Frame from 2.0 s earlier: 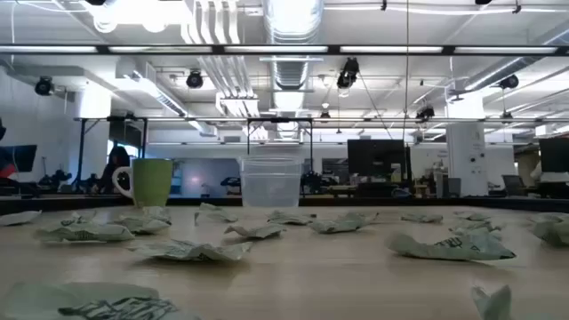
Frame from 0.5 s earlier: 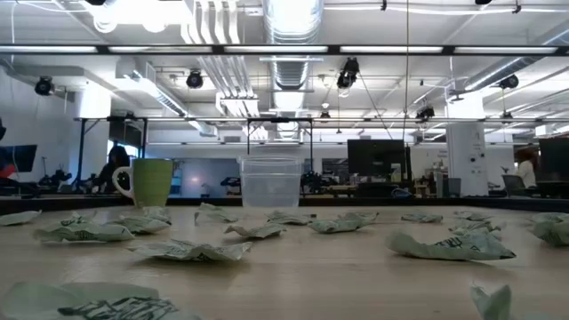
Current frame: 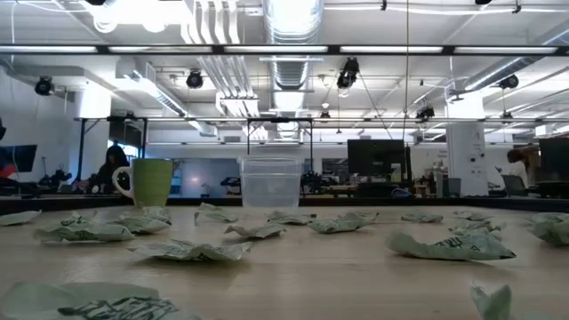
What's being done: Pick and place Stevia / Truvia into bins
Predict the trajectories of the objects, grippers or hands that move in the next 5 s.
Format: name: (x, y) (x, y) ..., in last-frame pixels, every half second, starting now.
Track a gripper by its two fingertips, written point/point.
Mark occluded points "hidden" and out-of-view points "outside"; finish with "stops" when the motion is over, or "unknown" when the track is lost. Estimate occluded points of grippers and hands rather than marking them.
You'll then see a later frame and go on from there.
pale green sweetener packet: (156, 215) (156, 215) (156, 215) (156, 215) (156, 215) (156, 215) (156, 215) (156, 215) (156, 215) (162, 206) (180, 182)
robot's left gripper: outside outside outside outside (207, 73)/(207, 73) (212, 89)/(212, 89) (190, 128)/(190, 128) (166, 158)/(164, 159) (164, 191)/(149, 196) (159, 211)/(143, 217) (158, 200)/(158, 200)
robot's right gripper: outside outside outside (409, 12)/(408, 14) (421, 39)/(419, 40) (424, 68)/(423, 68) (427, 75)/(425, 76) (428, 83)/(427, 83) (429, 90)/(428, 91) (429, 98)/(428, 99) (429, 98)/(428, 99)

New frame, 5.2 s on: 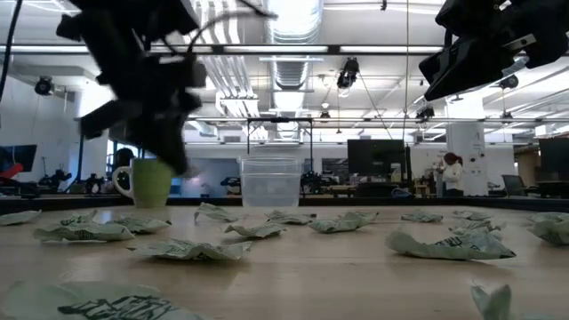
pale green sweetener packet: (187, 172) (255, 124) (264, 168) (271, 204) stops
pale green sweetener packet: (421, 217) (421, 217) (421, 217) (421, 217) (421, 217) (423, 217) (417, 208) (357, 139) (301, 123) (270, 165) (265, 197)
robot's left gripper: (189, 161)/(189, 162) (250, 126)/(250, 126) (268, 141)/(268, 146) (246, 93)/(248, 97) (235, 87)/(237, 90) (234, 90)/(236, 93) (234, 91)/(235, 94) (224, 105)/(225, 109) (206, 105)/(204, 108) (195, 100)/(192, 101) (195, 161)/(187, 166)
robot's right gripper: (429, 98)/(428, 99) (424, 93)/(423, 93) (423, 99)/(422, 100) (437, 163)/(432, 163) (424, 190)/(413, 188) (419, 212)/(412, 210) (416, 213)/(416, 213) (351, 124)/(351, 124) (286, 123)/(286, 123) (280, 139)/(280, 139) (299, 129)/(296, 129)

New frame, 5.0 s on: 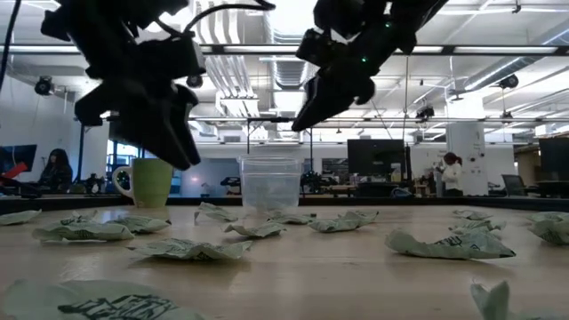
pale green sweetener packet: (215, 213) (215, 213) (214, 213) (214, 214) (210, 215) (205, 215) (209, 203) (244, 158) (269, 146) (265, 182) (261, 199)
robot's left gripper: (195, 161)/(187, 166) (207, 184)/(201, 191) (207, 197)/(201, 201) (205, 200)/(203, 202) (205, 200)/(199, 204) (201, 203)/(196, 205) (197, 204)/(197, 204) (238, 138)/(238, 138) (257, 145)/(257, 145) (260, 134)/(261, 140) (250, 115)/(252, 120)
robot's right gripper: (299, 129)/(296, 129) (340, 142)/(334, 142) (361, 147)/(354, 148) (366, 154)/(360, 155) (366, 154)/(361, 155) (366, 154)/(361, 155) (366, 155)/(361, 155) (366, 155)/(361, 156) (367, 158)/(363, 158) (365, 161)/(360, 161) (359, 209)/(353, 208)

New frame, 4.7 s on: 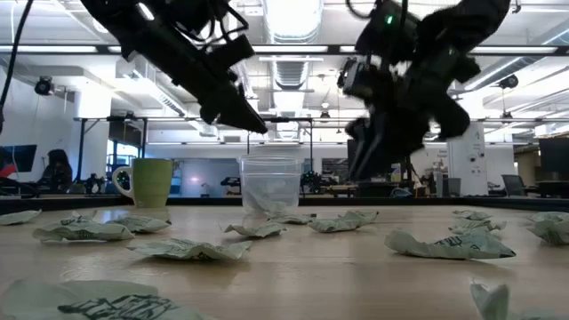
pale green sweetener packet: (360, 218) (365, 216) (359, 196) (339, 149) (309, 144) (276, 148) (276, 176) (276, 192) stops
robot's left gripper: (259, 122)/(262, 127) (248, 114)/(250, 118) (248, 114)/(250, 118) (244, 118)/(245, 122) (233, 118)/(232, 122) (195, 103)/(191, 103) (143, 138)/(130, 134) (99, 175)/(82, 174) (103, 187)/(87, 185) (91, 203)/(74, 203) (83, 224)/(70, 227)
robot's right gripper: (359, 183)/(353, 183) (360, 213)/(355, 212) (366, 217)/(365, 217) (346, 157)/(346, 157) (296, 120)/(296, 120) (278, 138)/(279, 138) (297, 141)/(295, 138) (329, 148)/(323, 149) (331, 150)/(326, 150) stops

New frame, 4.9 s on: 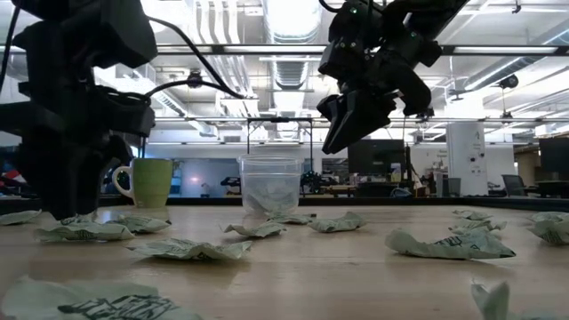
pale green sweetener packet: (84, 218) (108, 202) (236, 132) (257, 146) (273, 175) (280, 194) stops
pale green sweetener packet: (472, 215) (472, 215) (472, 215) (472, 215) (472, 215) (472, 215) (472, 215) (473, 215) (462, 210) (443, 203) (385, 153)
robot's left gripper: (84, 222)/(68, 226) (115, 195)/(114, 195) (232, 126)/(232, 127) (255, 143)/(255, 144) (264, 139)/(266, 145) (259, 115)/(261, 120) (259, 115)/(261, 120) (259, 115)/(261, 120) (259, 115)/(261, 120) (259, 115)/(261, 120) (254, 118)/(255, 123)
robot's right gripper: (331, 150)/(327, 151) (333, 151)/(329, 152) (339, 155)/(335, 156) (354, 140)/(350, 141) (394, 158)/(390, 159) (458, 181)/(454, 182) (473, 206)/(467, 206) (480, 210)/(467, 209) (478, 218)/(468, 216) (447, 204)/(443, 203) (385, 155)/(384, 155)

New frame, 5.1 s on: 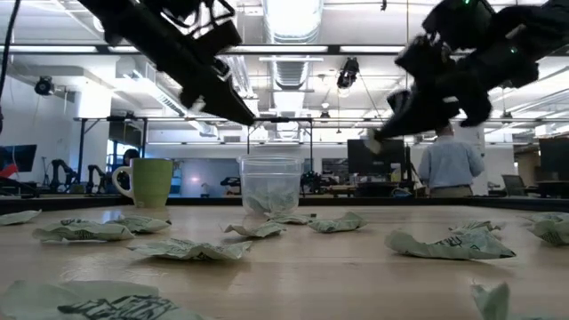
pale green sweetener packet: (373, 141) (320, 89) (295, 133) (276, 180) (275, 192) stops
pale green sweetener packet: (17, 218) (17, 218) (17, 218) (17, 218) (17, 218) (16, 218) (15, 216) (20, 211) (77, 174) (165, 115) (236, 68)
robot's left gripper: (248, 114)/(249, 119) (199, 83)/(194, 79) (143, 106)/(131, 100) (112, 126)/(102, 123) (38, 162)/(25, 158) (22, 202)/(9, 202) (12, 220)/outside (14, 219)/(8, 221) (45, 195)/(44, 195) (190, 82)/(190, 82) (239, 90)/(239, 90)
robot's right gripper: (371, 137)/(371, 137) (319, 93)/(319, 93) (279, 139)/(279, 138) (280, 141)/(280, 138) (308, 131)/(303, 131) (317, 135)/(312, 135) (320, 137)/(314, 137) (319, 137)/(315, 137) (318, 136)/(315, 136) (323, 118)/(320, 119) (355, 95)/(351, 97)

